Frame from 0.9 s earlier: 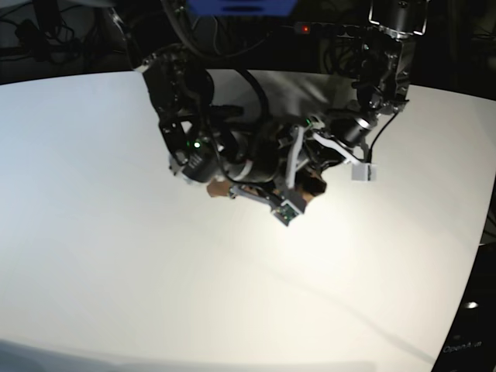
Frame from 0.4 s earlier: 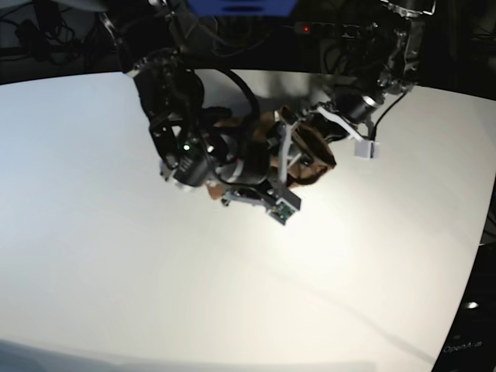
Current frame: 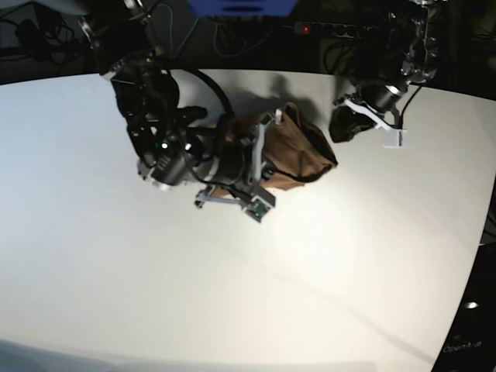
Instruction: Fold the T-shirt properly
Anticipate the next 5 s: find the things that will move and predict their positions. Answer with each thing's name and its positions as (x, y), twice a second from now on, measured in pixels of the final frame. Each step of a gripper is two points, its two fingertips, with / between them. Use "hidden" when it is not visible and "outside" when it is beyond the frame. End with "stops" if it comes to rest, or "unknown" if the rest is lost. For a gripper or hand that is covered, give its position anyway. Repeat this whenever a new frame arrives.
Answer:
brown T-shirt: (264, 153) (264, 153) (257, 160) (252, 168) (249, 178) (248, 180) (251, 180) (248, 181) (246, 175) stops
robot's left gripper: (334, 137)/(334, 137) (321, 117)/(320, 117) (279, 116)/(278, 116) (279, 142)/(278, 142) (279, 164)/(278, 163) (291, 164)/(290, 164) (304, 182)/(303, 181) (291, 228)/(290, 227) (258, 233)/(257, 233) (298, 273)/(296, 273) (370, 198)/(369, 198)
robot's right gripper: (275, 165)/(272, 167) (246, 166)/(244, 168) (210, 171)/(208, 173) (168, 174)/(166, 176) (157, 205)/(155, 207) (196, 206)/(194, 209) (213, 196)/(212, 198) (211, 163)/(210, 165) (212, 140)/(211, 142) (210, 137)/(208, 139) (168, 154)/(167, 155)

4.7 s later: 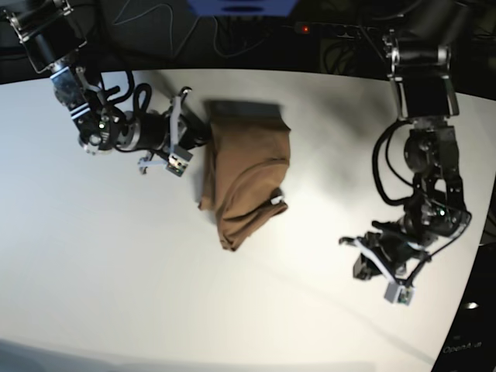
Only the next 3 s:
robot's left gripper: (353, 274)/(352, 273) (409, 178)/(408, 178) (427, 122)/(426, 122) (415, 52)/(414, 51) outside outside outside
robot's right gripper: (206, 139)/(205, 141) (150, 152)/(148, 154) (113, 113)/(111, 115) (79, 57)/(76, 58) (78, 6)/(76, 6) outside (124, 0)/(123, 0)

